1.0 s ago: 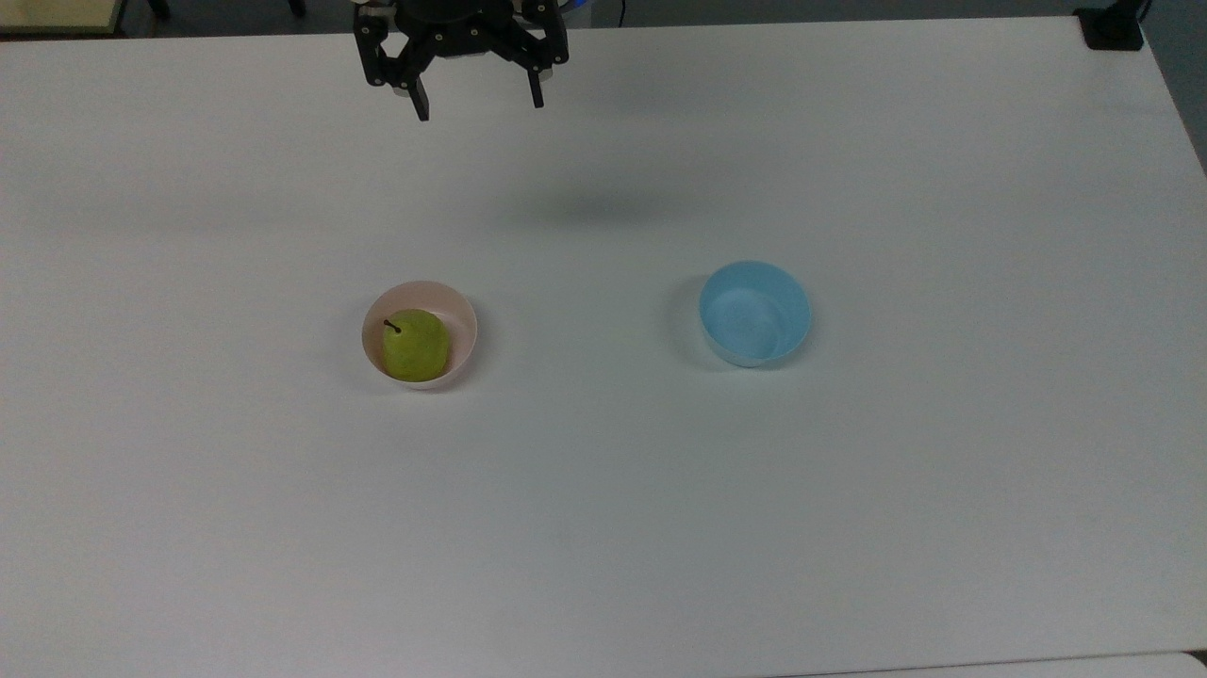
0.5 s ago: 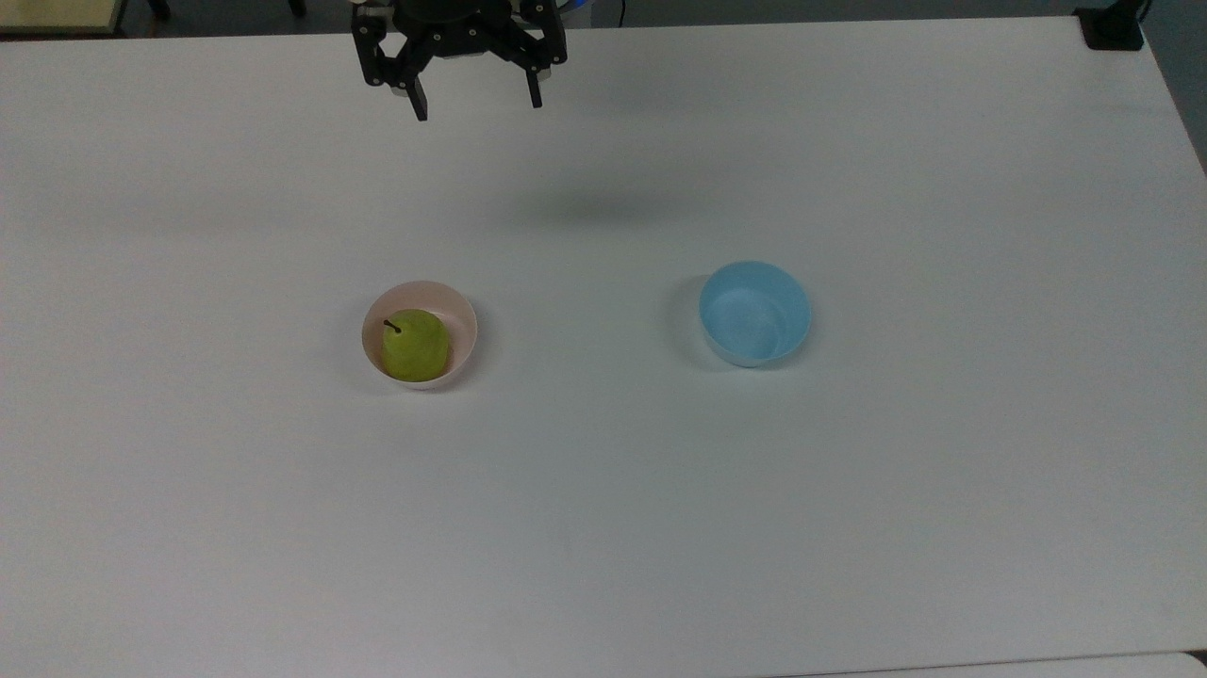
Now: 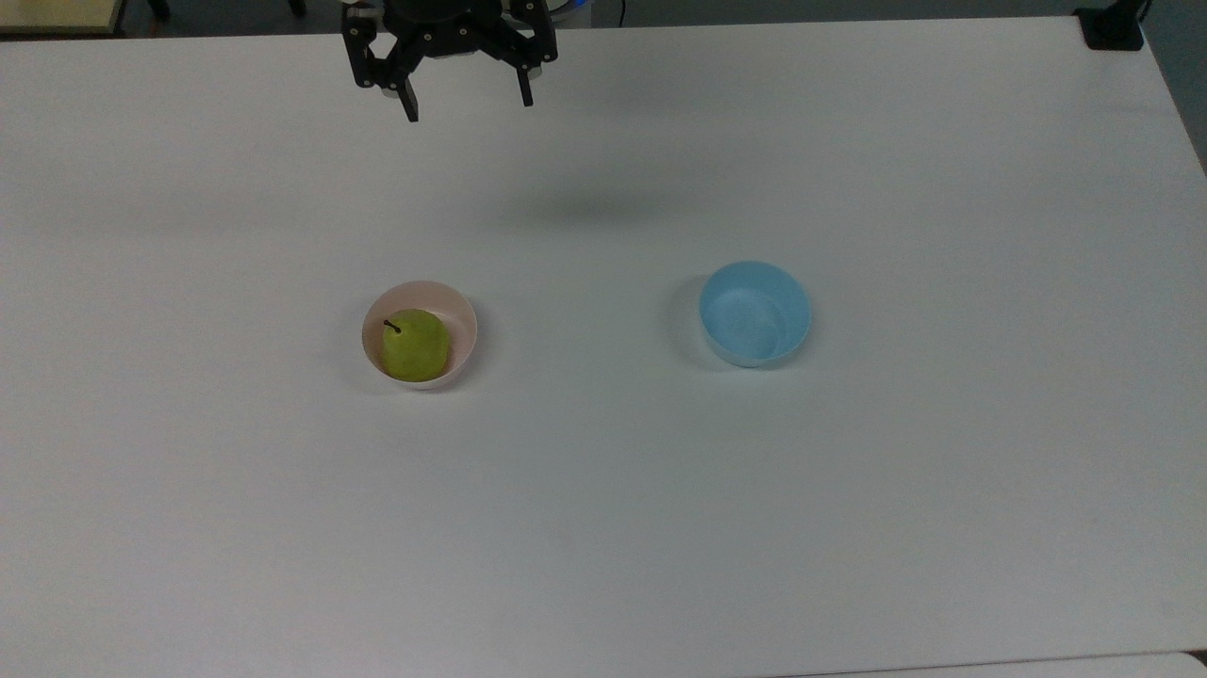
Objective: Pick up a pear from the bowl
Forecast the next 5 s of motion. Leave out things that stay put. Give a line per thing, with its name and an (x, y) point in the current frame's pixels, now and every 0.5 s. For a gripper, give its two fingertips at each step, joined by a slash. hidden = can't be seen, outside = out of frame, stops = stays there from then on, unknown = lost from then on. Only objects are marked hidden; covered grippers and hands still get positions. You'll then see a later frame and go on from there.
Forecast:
green pear: (415, 345) (415, 345) (415, 345) (415, 345) (415, 345) (413, 345) (406, 348) (405, 342) (395, 309) (383, 246) (334, 209)
gripper: (418, 114)/(522, 100) (386, 141)/(485, 114) (345, 218)/(441, 195) (337, 285)/(431, 265) (344, 324)/(432, 305) (362, 343)/(427, 328) (376, 345)/(424, 333) (378, 344)/(423, 333) (369, 314)/(417, 303) (348, 226)/(401, 216) (310, 192)/(365, 184)

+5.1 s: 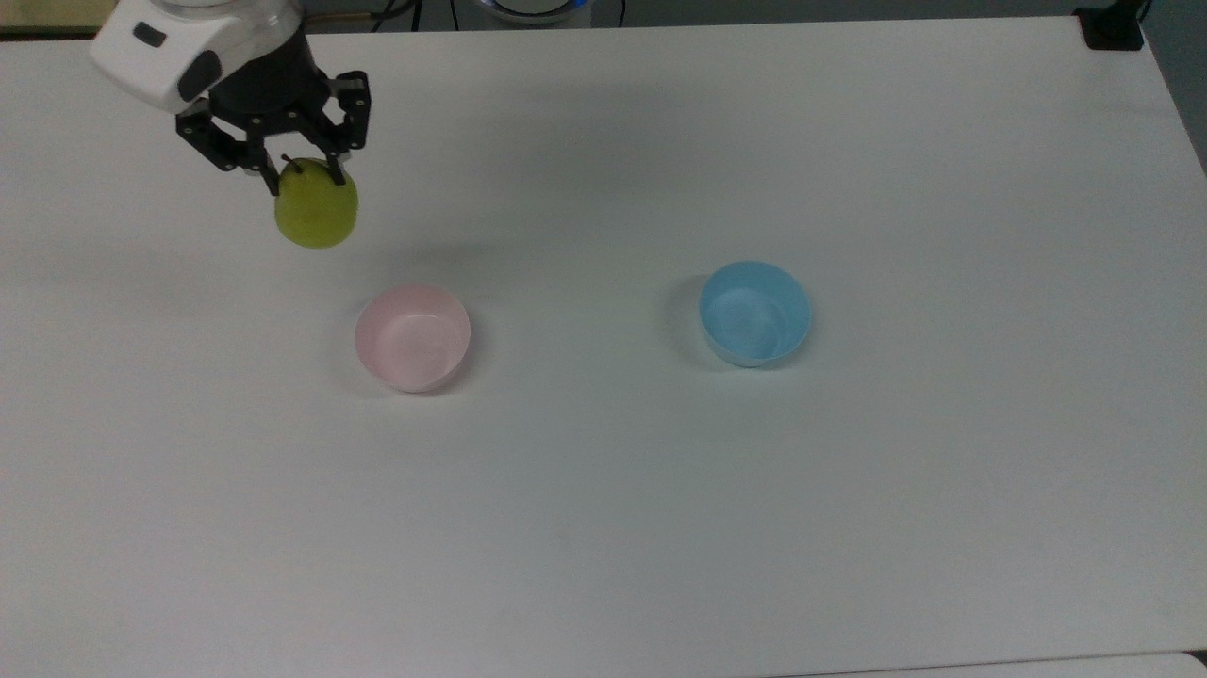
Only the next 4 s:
green pear: (315, 203) (222, 221) (188, 290) (182, 326) (189, 335) stops
gripper: (280, 187)/(335, 178) (180, 207)/(234, 196) (148, 284)/(198, 274) (147, 317)/(195, 308) (157, 325)/(204, 316) (131, 324)/(215, 308) (131, 240)/(233, 220) (295, 78)/(406, 67) (397, 83)/(503, 67)

